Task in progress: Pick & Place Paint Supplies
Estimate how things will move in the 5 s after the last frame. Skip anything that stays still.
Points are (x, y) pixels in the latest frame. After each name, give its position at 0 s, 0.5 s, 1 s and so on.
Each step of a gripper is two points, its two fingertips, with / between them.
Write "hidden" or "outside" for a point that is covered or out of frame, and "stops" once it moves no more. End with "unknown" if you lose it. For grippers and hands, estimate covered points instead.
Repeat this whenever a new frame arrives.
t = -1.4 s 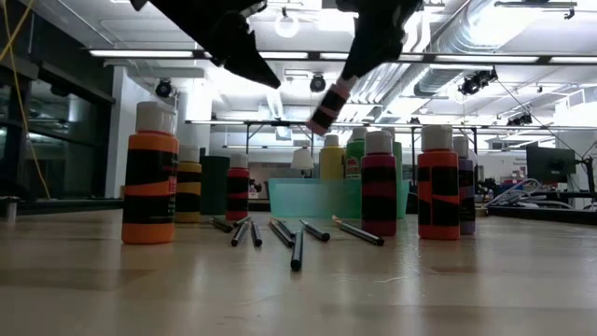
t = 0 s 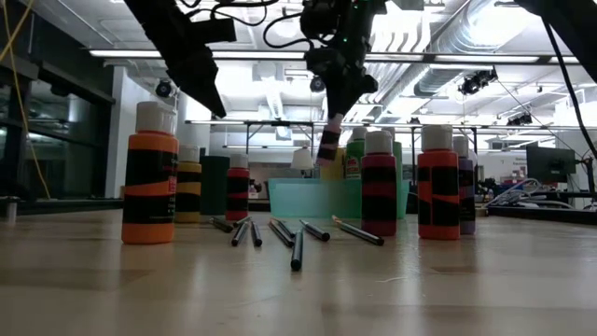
pink paint bottle: (329, 141) (332, 153) (336, 164) (337, 170) (333, 177) (318, 204) stops
robot's left gripper: (221, 108)/(224, 114) (220, 109)/(223, 115) (217, 111)/(221, 117) (215, 112)/(219, 118) (215, 112)/(219, 118) (215, 112)/(219, 118) (208, 115)/(212, 122) (194, 133)/(195, 140) (186, 113)/(182, 112) (184, 132)/(177, 129) (193, 145)/(182, 144)
robot's right gripper: (332, 118)/(338, 121) (334, 133)/(340, 135) (335, 147)/(341, 148) (336, 152)/(342, 153) (337, 152)/(343, 153) (337, 152)/(343, 153) (339, 131)/(344, 133) (358, 80)/(361, 82) (389, 74)/(390, 76) (423, 97)/(422, 102) (425, 97)/(423, 102)

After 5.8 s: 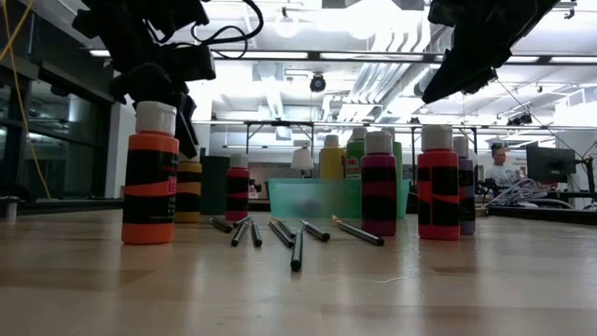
mustard yellow paint bottle with black bands: (188, 184) (219, 142) (257, 107) (295, 127) (322, 158) (333, 173) (334, 180) (336, 186) stops
robot's left gripper: (199, 155)/(196, 156) (219, 124)/(216, 123) (262, 63)/(260, 62) (294, 107)/(296, 106) (326, 136)/(329, 137) (330, 153)/(334, 154) (330, 153)/(335, 154) (327, 164)/(332, 165) (329, 160)/(339, 161) (304, 136)/(311, 135) (289, 139)/(295, 138)
robot's right gripper: (424, 96)/(423, 101) (424, 96)/(423, 101) (420, 92)/(419, 98) (418, 92)/(418, 98) (418, 92)/(418, 98) (417, 91)/(417, 97) (417, 90)/(416, 96) (417, 90)/(416, 96) (417, 90)/(416, 96) (433, 132)/(434, 134) (435, 172)/(435, 172)

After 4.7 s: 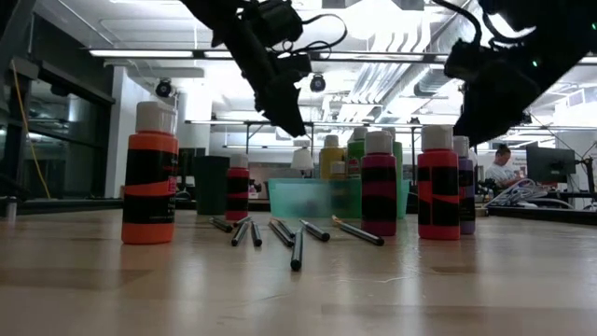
dark blue paint bottle: hidden hidden hidden hidden hidden hidden (370, 169) (342, 151) (325, 132) stops
robot's left gripper: (295, 135)/(301, 135) (285, 140)/(290, 138) (287, 140)/(291, 136) (287, 140)/(292, 135) (288, 140)/(292, 135) (295, 133)/(299, 127) (312, 116)/(313, 107) (319, 110)/(316, 106) (319, 111)/(317, 106) (325, 101)/(323, 95) (324, 101)/(322, 96)
robot's right gripper: (437, 155)/(438, 157) (431, 175)/(432, 175) (417, 180)/(419, 181) (389, 203)/(390, 204) (382, 216)/(383, 216) (378, 208)/(378, 208) (366, 193)/(366, 194) (339, 178)/(340, 179) (317, 151)/(318, 153) stops

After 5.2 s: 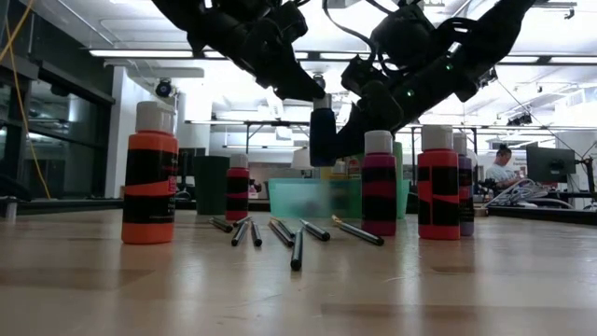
dark blue paint bottle: (323, 130) (321, 127) (320, 124) (317, 126) (313, 130) (314, 150) (317, 175) (318, 186) stops
robot's left gripper: (324, 101)/(322, 97) (324, 104)/(321, 94) (326, 107)/(325, 100) (326, 106)/(325, 103) (314, 118)/(316, 117) (317, 135)/(322, 135) (319, 155)/(324, 156) (321, 163)/(328, 162) (320, 157)/(327, 157) (308, 138)/(314, 137) (279, 135)/(283, 134)
robot's right gripper: (320, 155)/(321, 157) (319, 153)/(320, 155) (315, 147)/(316, 149) (315, 148)/(317, 151) (340, 151)/(345, 157) (344, 149)/(348, 155) (348, 155)/(353, 160) (367, 152)/(370, 157) (381, 135)/(384, 141) (417, 141)/(420, 143) (498, 169)/(495, 170)

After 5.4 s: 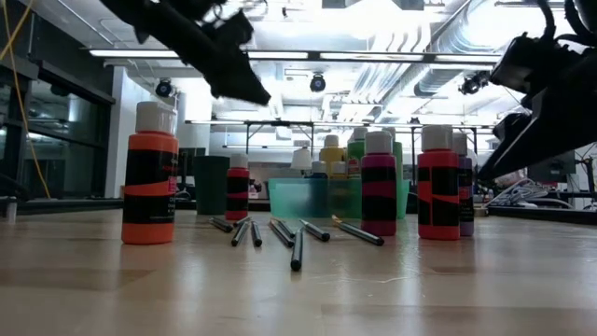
purple paint bottle: (459, 186) (459, 186) (459, 186) (452, 173) (401, 133) (363, 122) (331, 121) stops
robot's left gripper: (267, 103)/(270, 98) (261, 89)/(263, 83) (261, 89)/(263, 84) (264, 85)/(266, 78) (297, 89)/(299, 82) (322, 94)/(323, 86) (322, 96)/(322, 86) (323, 94)/(324, 84) (326, 88)/(327, 75) (328, 95)/(326, 85) (338, 102)/(334, 92)
robot's right gripper: (496, 171)/(480, 179) (478, 213)/(464, 218) (453, 233)/(444, 233) (457, 221)/(451, 224) (395, 159)/(397, 164) (344, 150)/(347, 155) (320, 148)/(324, 154) (311, 141)/(315, 147) (312, 144)/(315, 150) (312, 144)/(315, 150) (315, 148)/(318, 154)

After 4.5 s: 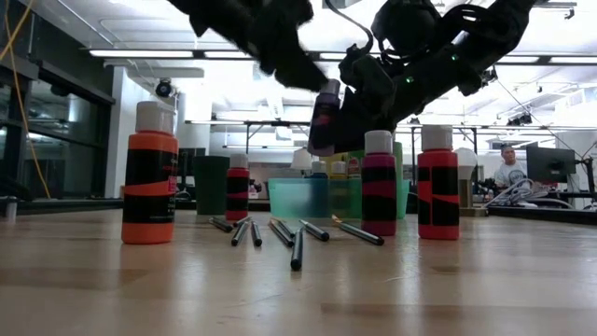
purple paint bottle: (325, 118) (326, 121) (326, 121) (323, 132) (305, 146) (297, 160) (298, 166) (300, 177) (299, 186) stops
robot's left gripper: (328, 95)/(326, 85) (338, 102)/(334, 92) (337, 97)/(335, 92) (328, 113)/(328, 112) (309, 120)/(312, 123) (300, 133)/(304, 135) (299, 142)/(304, 143) (302, 157)/(308, 158) (298, 160)/(308, 162) (294, 145)/(303, 147) (281, 131)/(289, 132)
robot's right gripper: (312, 144)/(315, 150) (315, 148)/(318, 154) (315, 149)/(318, 154) (331, 158)/(336, 164) (349, 151)/(353, 160) (352, 153)/(356, 162) (349, 152)/(354, 159) (347, 139)/(355, 146) (368, 109)/(373, 118) (439, 137)/(442, 141) (494, 167)/(482, 180)

